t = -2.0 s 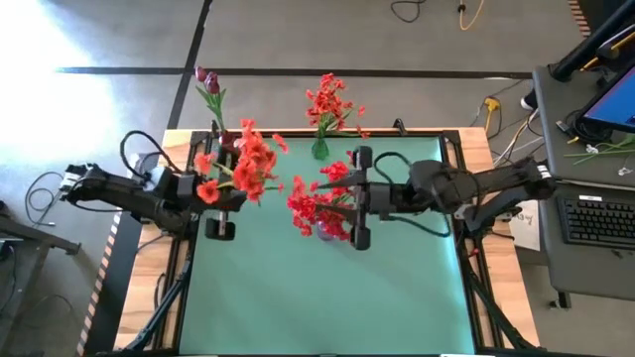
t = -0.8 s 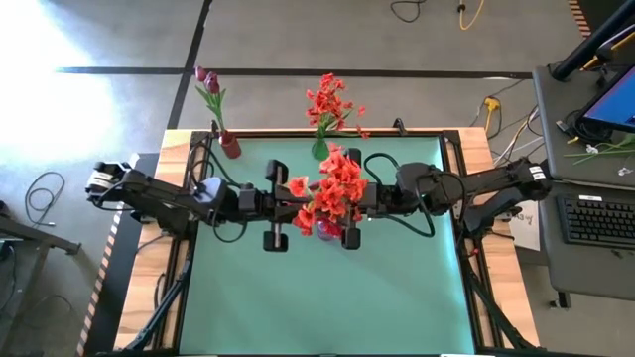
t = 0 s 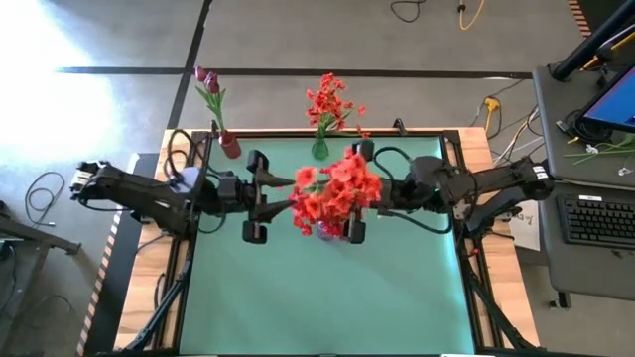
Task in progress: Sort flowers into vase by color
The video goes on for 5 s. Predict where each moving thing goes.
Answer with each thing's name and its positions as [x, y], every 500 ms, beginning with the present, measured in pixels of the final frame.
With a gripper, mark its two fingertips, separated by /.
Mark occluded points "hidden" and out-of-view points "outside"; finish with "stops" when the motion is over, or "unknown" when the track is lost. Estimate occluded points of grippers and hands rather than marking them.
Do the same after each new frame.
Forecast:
orange flower bunch: [341, 189] [349, 133] [349, 75] [366, 58] [383, 41] [388, 35] [386, 36] [383, 36] [382, 37] [381, 37] [377, 39]
robot's left gripper: [296, 184]/[296, 200] [264, 162]/[268, 177] [257, 168]/[261, 181] [267, 166]/[270, 178] [280, 148]/[284, 159] [287, 134]/[291, 146] [300, 126]/[307, 142] [305, 127]/[313, 142] [309, 130]/[317, 143] [314, 132]/[321, 144] [314, 132]/[321, 145]
robot's right gripper: [312, 188]/[312, 187] [323, 101]/[324, 100] [338, 91]/[338, 90] [345, 91]/[346, 90] [361, 59]/[361, 58] [366, 53]/[366, 53] [365, 54]/[365, 53] [364, 55]/[365, 54] [365, 53]/[365, 52] [364, 53]/[365, 53] [357, 58]/[357, 58]

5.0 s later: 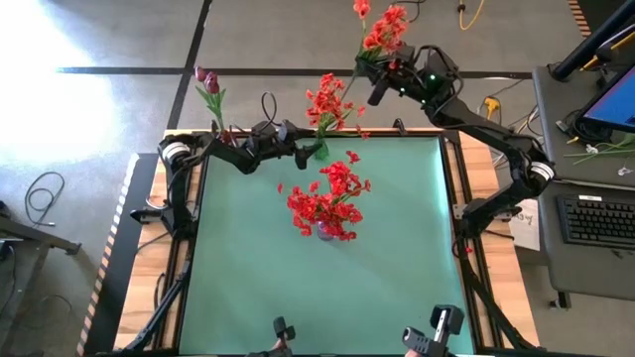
orange flower bunch: [377, 39] [364, 46] [348, 58] [350, 57] [339, 69] [330, 79] [327, 84] [326, 88] [325, 92] [326, 97] [326, 101]
robot's right gripper: [357, 58]/[357, 58] [349, 65]/[349, 65] [335, 77]/[335, 77] [335, 76]/[336, 75] [328, 85]/[328, 85] [321, 93]/[322, 92] [319, 99]/[319, 99] [318, 104]/[318, 103] [318, 106]/[320, 100] [321, 105]/[322, 102] [322, 109]/[322, 109]

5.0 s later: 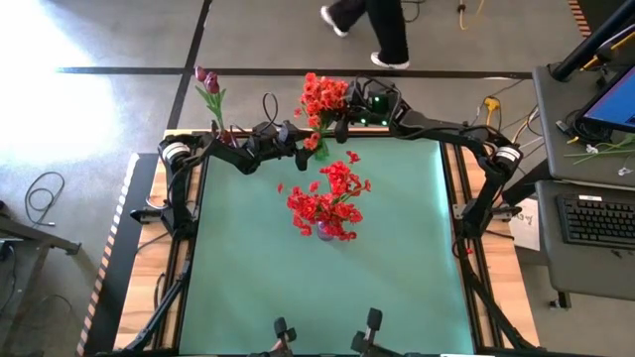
robot's left gripper: [315, 134]/[321, 146] [315, 134]/[321, 146] [315, 134]/[321, 146] [315, 134]/[321, 146] [315, 133]/[321, 144] [315, 133]/[321, 144] [312, 132]/[318, 144] [307, 132]/[313, 144] [300, 128]/[306, 141] [291, 128]/[298, 143] [275, 155]/[280, 174]
robot's right gripper: [322, 109]/[322, 109] [319, 117]/[319, 116] [318, 118]/[319, 116] [320, 117]/[323, 110] [324, 118]/[329, 106] [323, 122]/[331, 106] [325, 122]/[333, 107] [330, 119]/[338, 104] [338, 111]/[347, 94] [354, 114]/[360, 94] [370, 157]/[371, 133]

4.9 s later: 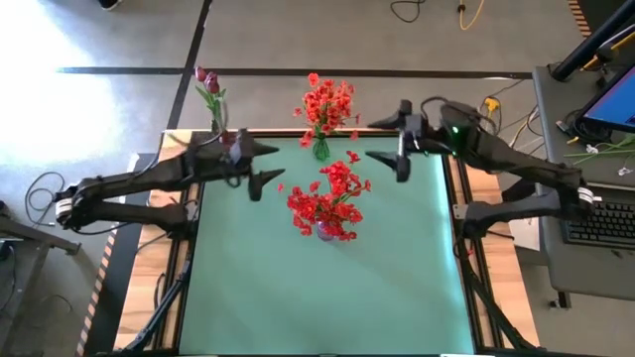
robot's left gripper: [281, 149]/[286, 168] [256, 177]/[256, 200] [238, 185]/[236, 209] [235, 199]/[231, 219] [218, 201]/[216, 210] [228, 207]/[227, 213] [247, 217]/[245, 223] stops
robot's right gripper: [363, 148]/[365, 125] [382, 171]/[382, 148] [380, 181]/[379, 159] [389, 186]/[387, 164] [396, 194]/[392, 173] [400, 197]/[396, 176] [406, 206]/[401, 185] [419, 215]/[411, 192] [404, 219]/[400, 197] stops

